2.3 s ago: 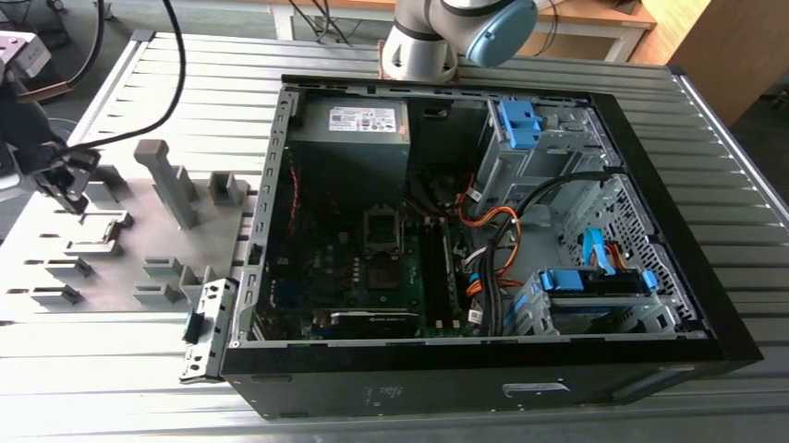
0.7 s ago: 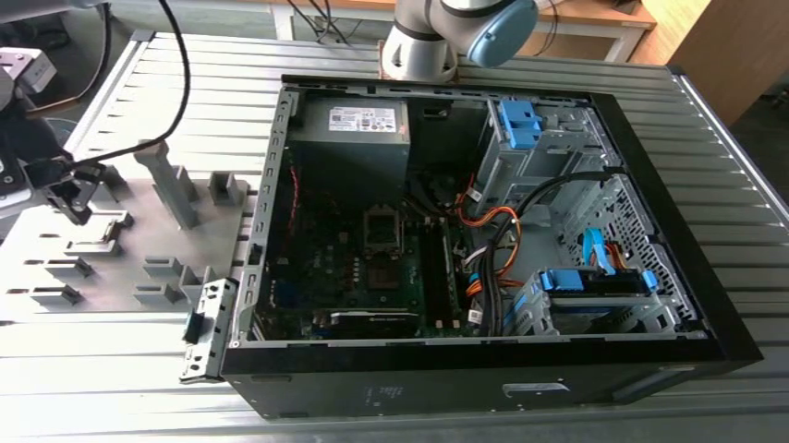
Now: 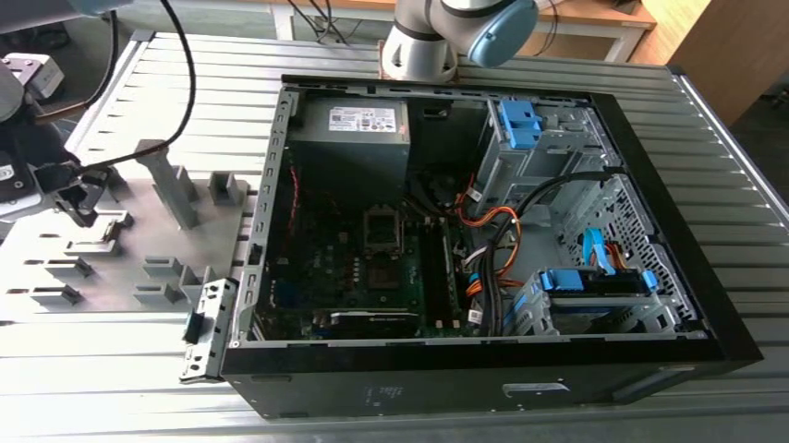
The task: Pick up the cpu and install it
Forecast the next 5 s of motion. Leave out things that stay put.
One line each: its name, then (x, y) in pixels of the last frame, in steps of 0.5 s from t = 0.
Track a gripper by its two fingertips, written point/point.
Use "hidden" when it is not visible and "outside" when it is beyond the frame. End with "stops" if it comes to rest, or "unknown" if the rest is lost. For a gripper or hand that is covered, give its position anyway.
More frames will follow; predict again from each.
gripper: (98, 233)/(97, 233) (99, 234)/(99, 234) (100, 235)/(99, 235) (101, 236)/(100, 236) (102, 237)/(101, 237) (102, 238)/(102, 238) (102, 238)/(102, 238) (108, 238)/(97, 238) (117, 237)/(86, 237) (122, 237)/(81, 237) (123, 239)/(83, 239)

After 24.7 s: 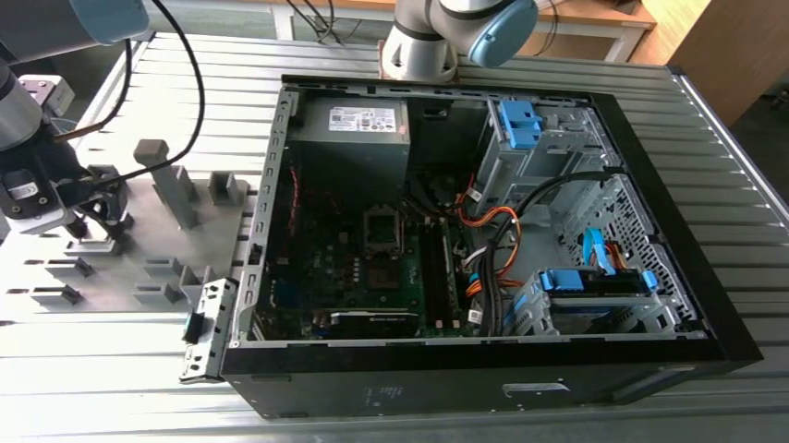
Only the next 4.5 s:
silver CPU chip: (96, 230) (96, 230) (96, 230) (95, 228) (92, 225) (88, 220) (83, 216) (78, 210) (73, 204) (67, 197)
gripper: (123, 243)/(92, 244) (123, 243)/(92, 244) (123, 242)/(92, 244) (121, 241)/(90, 242) (119, 238)/(88, 239) (115, 234)/(83, 235) (111, 229)/(78, 230) (106, 224)/(73, 225) (101, 218)/(68, 219) (96, 212)/(62, 213)

